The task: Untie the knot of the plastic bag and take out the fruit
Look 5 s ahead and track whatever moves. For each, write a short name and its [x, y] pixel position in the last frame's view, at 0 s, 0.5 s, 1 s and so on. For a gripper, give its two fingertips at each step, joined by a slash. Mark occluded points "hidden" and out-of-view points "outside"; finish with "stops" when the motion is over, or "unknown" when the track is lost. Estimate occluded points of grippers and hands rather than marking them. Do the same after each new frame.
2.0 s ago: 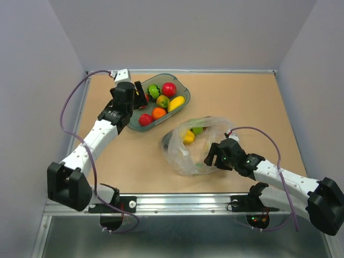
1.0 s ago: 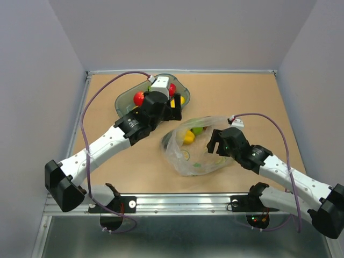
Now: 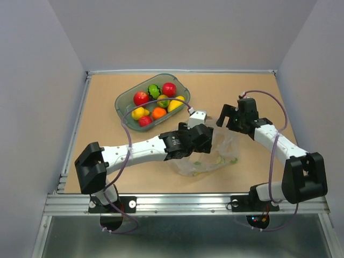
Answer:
yellow bell pepper: hidden hidden [198, 141] hidden hidden [201, 149] [204, 150] [194, 133] [138, 98] hidden [131, 110]
green apple: hidden hidden [211, 140] [212, 144] [212, 147] [213, 148] [216, 144] [213, 140] stops
robot's left gripper: [189, 140]/[207, 144] [172, 143]/[190, 145] [178, 140]/[196, 139] [185, 146]/[202, 145] [189, 140]/[206, 137] [188, 140]/[201, 138] [198, 142]/[213, 145] [187, 113]/[201, 116] [126, 92]/[140, 87] [118, 94]/[134, 92] [121, 93]/[138, 90]
robot's right gripper: [217, 123]/[232, 127] [220, 131]/[220, 131] [225, 129]/[225, 129] [227, 137]/[227, 137] [227, 141]/[227, 141] [226, 145]/[226, 145] [235, 142]/[235, 142] [240, 140]/[240, 140] [240, 141]/[240, 141] [239, 143]/[239, 143] [240, 144]/[240, 144]

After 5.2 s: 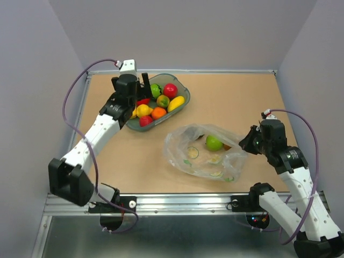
clear plastic bag: [205, 152] [207, 151] [207, 151] [205, 151] [204, 151] [204, 150] [206, 150] [205, 147] [204, 146] stops
green apple: [214, 142] [214, 142] [214, 141] hidden hidden hidden [211, 147] [194, 126] [161, 94] [147, 93] [150, 101]
brown kiwi: [226, 145] [226, 144] [225, 144] [223, 144] hidden hidden [221, 145] [219, 142] stops
robot's left gripper: [128, 90]/[147, 88] [182, 128]/[199, 136] [203, 144]/[220, 150] [200, 143]/[218, 144] [198, 141]/[216, 141] [199, 139]/[214, 140] [201, 148]/[216, 152] [193, 126]/[208, 133] [144, 96]/[159, 94] [140, 94]/[155, 92] [138, 90]/[155, 87]
robot's right gripper: [240, 142]/[240, 142] [239, 142]/[239, 142] [237, 140]/[237, 140] [234, 141]/[234, 141] [231, 142]/[231, 142] [231, 144]/[231, 144] [235, 142]/[235, 142] [236, 138]/[236, 138] [236, 137]/[236, 137] [234, 136]/[234, 136] [233, 136]/[233, 136]

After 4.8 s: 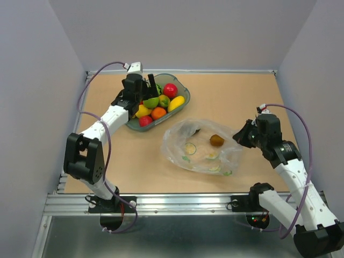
brown kiwi: [217, 141] [217, 141] [217, 141] hidden hidden hidden [218, 144] [219, 144] [215, 140] [199, 114] [146, 101]
robot's left gripper: [139, 92]/[156, 89] [153, 96]/[171, 98] [190, 124]/[202, 140] [206, 135]/[212, 152] [213, 138]/[217, 154] [215, 129]/[220, 144] [215, 135]/[219, 148] [215, 140]/[218, 148] [211, 140]/[214, 148] [200, 124]/[206, 132] [141, 106]/[151, 105]
robot's right gripper: [233, 136]/[233, 136] [232, 137]/[232, 137] [232, 137]/[232, 137] [231, 141]/[231, 141] [230, 142]/[230, 142] [229, 142]/[229, 142] [229, 142]/[229, 142] [229, 143]/[229, 143] [232, 142]/[232, 142] [239, 139]/[239, 139] [240, 136]/[240, 136]

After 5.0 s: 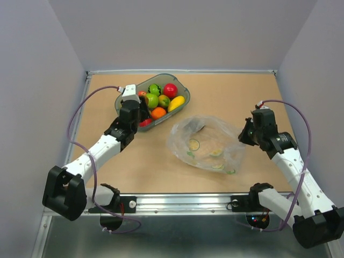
clear plastic bag: [206, 144] [206, 144] [216, 137] [234, 139] [238, 138] [238, 138] [237, 137] [235, 139] [225, 133] [227, 145] [217, 150]
brown kiwi: [142, 101] hidden hidden [133, 120] stops
dark green avocado: [196, 126] [196, 126] [208, 123] [223, 132] [225, 130] [223, 129] [223, 130] [221, 128] hidden hidden [209, 152]
robot's left gripper: [138, 109]/[147, 107] [127, 118]/[141, 113] [130, 113]/[145, 109] [165, 122]/[181, 126] [191, 138]/[206, 145] [206, 135]/[221, 140] [208, 137]/[222, 139] [216, 134]/[222, 134] [208, 121]/[208, 121] [217, 129]/[217, 129] [194, 137]/[194, 137]
robot's right gripper: [240, 136]/[240, 136] [240, 136]/[240, 136] [242, 114]/[242, 114] [227, 127]/[227, 127] [236, 118]/[236, 118] [234, 118]/[234, 118] [231, 125]/[231, 125] [229, 130]/[229, 130] [239, 126]/[239, 126] [237, 137]/[237, 137] [244, 137]/[244, 137]

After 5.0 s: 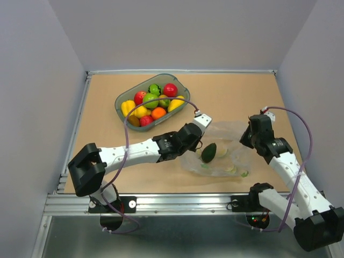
clear plastic bag: [218, 150] [212, 147] [210, 149] [208, 149] [207, 148] [206, 146] [206, 146] [209, 146] [209, 146] [210, 146] [215, 139]
dark green avocado: [209, 153] [211, 145] [209, 147] hidden hidden hidden hidden [188, 110] [149, 103] [143, 111] [140, 116]
robot's left gripper: [195, 138]/[195, 138] [188, 136]/[191, 138] [192, 134]/[204, 144] [209, 150]/[219, 163] [203, 138]/[217, 147] [203, 144]/[214, 153] [201, 145]/[212, 153] [201, 136]/[211, 145] [147, 102]/[161, 102] [137, 113]/[151, 112] [132, 110]/[148, 108]
robot's right gripper: [243, 138]/[243, 138] [242, 133]/[242, 133] [237, 137]/[237, 137] [236, 136]/[236, 136] [235, 136]/[235, 136] [235, 136]/[235, 136] [235, 135]/[235, 135] [240, 136]/[240, 136] [241, 136]/[241, 136] [242, 137]/[242, 137] [244, 133]/[244, 133]

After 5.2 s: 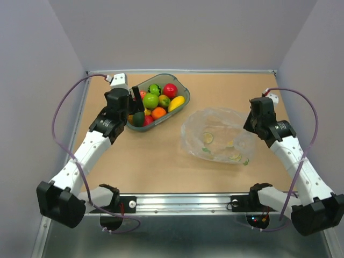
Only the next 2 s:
clear plastic bag: [219, 135] [238, 121] [243, 120] stops
robot's left gripper: [123, 104]/[140, 101] [72, 117]/[91, 107] [53, 140]/[72, 128] [42, 158]/[58, 144] [48, 163]/[59, 149]
robot's right gripper: [250, 124]/[250, 124] [260, 109]/[280, 118] [280, 111]/[303, 121] [308, 139]/[334, 144] [297, 138]/[323, 141]

